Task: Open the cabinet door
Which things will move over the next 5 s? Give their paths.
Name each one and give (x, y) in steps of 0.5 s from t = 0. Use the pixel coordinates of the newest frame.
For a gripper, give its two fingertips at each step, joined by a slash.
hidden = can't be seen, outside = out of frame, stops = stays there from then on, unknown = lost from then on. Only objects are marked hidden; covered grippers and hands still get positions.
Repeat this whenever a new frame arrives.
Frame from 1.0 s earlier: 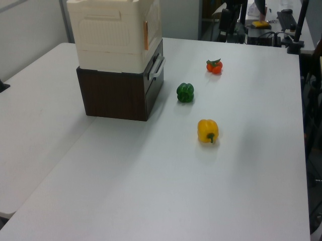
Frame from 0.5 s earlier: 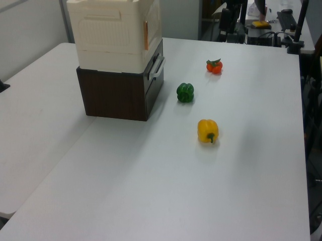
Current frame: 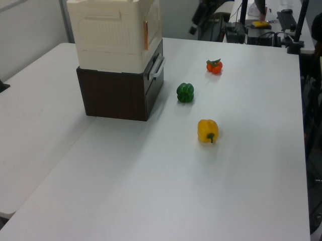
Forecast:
cream cabinet door with orange handle: (152, 25) (152, 25) (152, 25) (152, 25) (152, 25) (153, 25) (157, 25) (171, 24) (183, 21) (188, 18) (190, 16)
gripper: (199, 30)/(190, 36) (166, 26)/(158, 30) (150, 32)/(145, 35) (146, 30)/(141, 32) (143, 30)/(140, 33) (143, 30)/(142, 32) (153, 31)/(152, 32) (185, 30)/(184, 31) (222, 29)/(218, 33) (243, 18)/(237, 27) (239, 27)/(235, 33)

